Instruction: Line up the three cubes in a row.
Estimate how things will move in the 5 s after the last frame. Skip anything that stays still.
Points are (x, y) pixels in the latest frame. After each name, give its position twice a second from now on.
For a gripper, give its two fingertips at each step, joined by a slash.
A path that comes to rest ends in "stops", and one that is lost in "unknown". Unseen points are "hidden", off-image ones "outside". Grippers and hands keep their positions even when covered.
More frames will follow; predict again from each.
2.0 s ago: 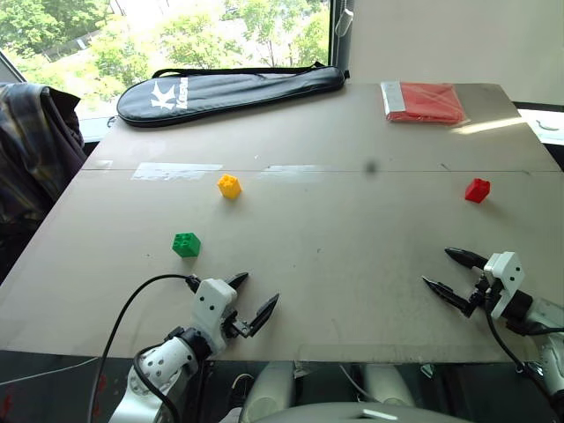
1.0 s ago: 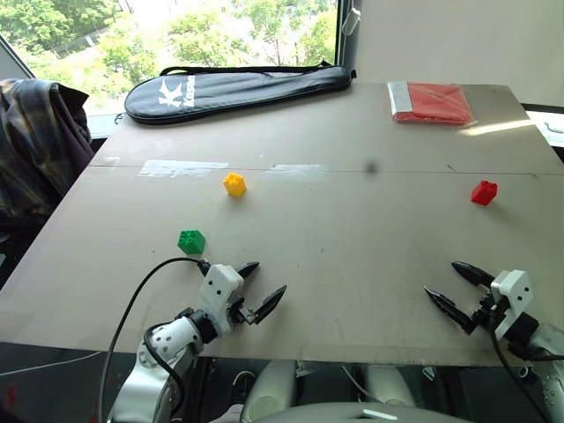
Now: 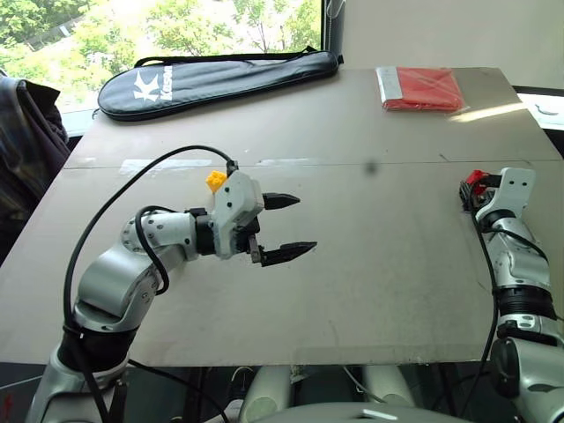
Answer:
red cube: (477, 182) (464, 178) (405, 234) (381, 240) (380, 233) (379, 234) (380, 234) (383, 234) (387, 235) stops
green cube: hidden hidden hidden hidden hidden hidden (172, 245) (177, 242) (181, 240) (192, 236) (234, 227)
yellow cube: (216, 183) (216, 183) (216, 183) (216, 183) (216, 183) (216, 183) (217, 183) (222, 181) (226, 180) stops
left gripper: (301, 200)/(318, 242) (301, 200)/(318, 242) (307, 219)/(320, 263) (308, 225)/(318, 271) (300, 226)/(312, 271) (293, 224)/(308, 267) (261, 216)/(287, 250) (223, 225)/(257, 247) (186, 234)/(226, 244) (173, 234)/(215, 238) (222, 226)/(250, 231)
right gripper: (486, 179)/(463, 182) (472, 179)/(452, 181) (412, 233)/(392, 238) (387, 235)/(375, 251) (383, 220)/(378, 246) (381, 212)/(381, 250) (393, 208)/(397, 253) (408, 214)/(411, 259) (423, 219)/(425, 266) (432, 222)/(434, 271) (433, 222)/(435, 271)

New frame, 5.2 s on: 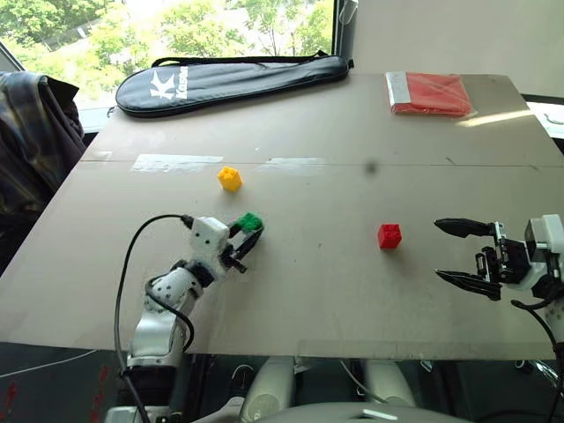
green cube: (250, 224) (326, 228) (343, 233) stops
yellow cube: (229, 179) (225, 180) (223, 181) (223, 181) (223, 181) (224, 180) (227, 180) (232, 183) (259, 201) (290, 224) (301, 234)
left gripper: (241, 223)/(264, 228) (324, 220)/(334, 239) (343, 223)/(349, 244) (347, 220)/(351, 250) (339, 209)/(341, 246) (281, 190)/(296, 218) (205, 174)/(241, 186) (213, 180)/(244, 191) (249, 197)/(269, 210) (286, 219)/(296, 236) (298, 227)/(306, 245)
right gripper: (434, 222)/(435, 271) (442, 228)/(438, 275) (445, 228)/(438, 276) (445, 231)/(438, 279) (441, 226)/(435, 273) (436, 212)/(427, 254) (433, 198)/(421, 235) (435, 199)/(422, 238) (436, 201)/(423, 240) (436, 212)/(425, 253) (437, 227)/(429, 270)

